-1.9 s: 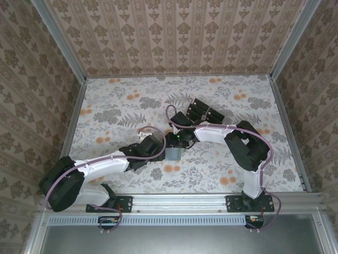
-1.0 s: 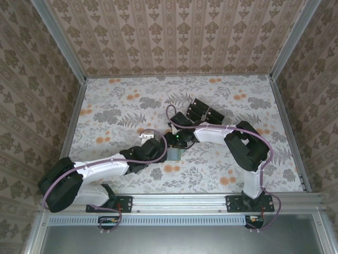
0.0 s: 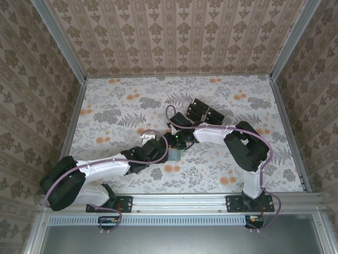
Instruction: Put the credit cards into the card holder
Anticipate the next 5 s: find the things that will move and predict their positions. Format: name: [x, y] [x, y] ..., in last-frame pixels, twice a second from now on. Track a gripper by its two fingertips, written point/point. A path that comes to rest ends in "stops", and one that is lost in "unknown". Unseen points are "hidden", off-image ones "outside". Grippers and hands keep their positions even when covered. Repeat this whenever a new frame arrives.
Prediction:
robot's left gripper: [146, 151]/[164, 151] [145, 152]/[163, 153] [145, 152]/[163, 153] [145, 152]/[163, 153] [145, 152]/[163, 153] [144, 153]/[162, 154] [138, 150]/[157, 150] [127, 153]/[146, 150] [127, 154]/[146, 151] [130, 150]/[148, 148] [131, 150]/[149, 148]
robot's right gripper: [161, 146]/[170, 147] [161, 147]/[169, 148] [161, 138]/[170, 140] [165, 143]/[174, 146] [164, 145]/[172, 147] [159, 144]/[168, 146] [151, 140]/[160, 143] [145, 144]/[154, 146] [153, 131]/[162, 132] [195, 122]/[205, 119] [205, 128]/[211, 125]

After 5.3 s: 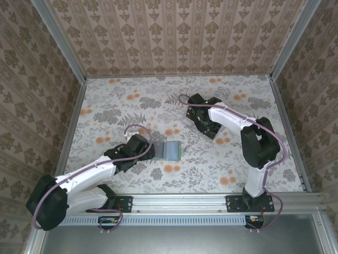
black credit card: [208, 132] [208, 132] [205, 133] [196, 129] [184, 133] [170, 143] [167, 147] [168, 149] [168, 150] [168, 150] [167, 147]
robot's right gripper: [206, 130]/[210, 127] [207, 131]/[210, 129] [207, 131]/[208, 131] [202, 129]/[203, 128] [187, 128]/[188, 128] [170, 143]/[171, 143] [169, 146]/[169, 146] [171, 148]/[171, 148] [171, 148]/[171, 148] [172, 149]/[172, 149] [170, 146]/[171, 146]

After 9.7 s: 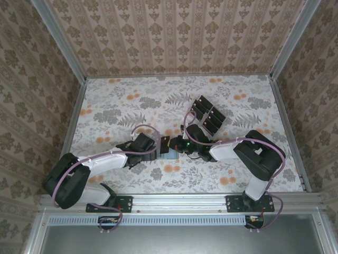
black credit card: [165, 144] [166, 146] [165, 147] [166, 149] [165, 149] [163, 149] [161, 149] stops
robot's left gripper: [133, 153]/[151, 152] [133, 153]/[151, 152] [133, 153]/[151, 152] [133, 153]/[151, 152] [133, 153]/[151, 152] [133, 153]/[151, 152] [133, 153]/[151, 152] [127, 151]/[145, 149] [122, 152]/[141, 149] stops
robot's right gripper: [168, 144]/[169, 144] [169, 146]/[170, 146] [169, 147]/[169, 147] [170, 148]/[170, 148] [169, 149]/[169, 149] [167, 148]/[167, 148] [164, 148]/[164, 149] [160, 146]/[166, 148] [168, 143]/[169, 143] [168, 146]/[168, 146] [164, 147]/[165, 147]

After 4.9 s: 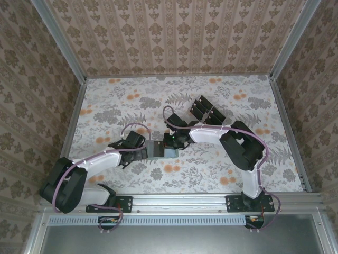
robot's left gripper: [123, 154]/[141, 152] [124, 154]/[142, 152] [124, 154]/[142, 152] [124, 153]/[142, 151] [124, 154]/[142, 151] [124, 154]/[143, 152] [125, 154]/[143, 152] [125, 154]/[144, 152] [124, 153]/[142, 150] [128, 152]/[147, 150] [132, 151]/[150, 150]
robot's right gripper: [165, 147]/[165, 147] [162, 148]/[162, 148] [158, 148]/[158, 148] [163, 150]/[166, 150] [168, 149]/[169, 149] [163, 147]/[163, 147] [162, 151]/[163, 151] [160, 151]/[160, 151] [161, 143]/[166, 143] [165, 142]/[170, 142] [166, 144]/[173, 144]

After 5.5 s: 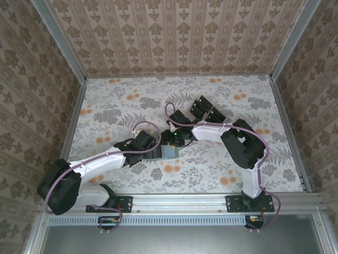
robot's left gripper: [136, 149]/[154, 149] [142, 150]/[161, 151] stops

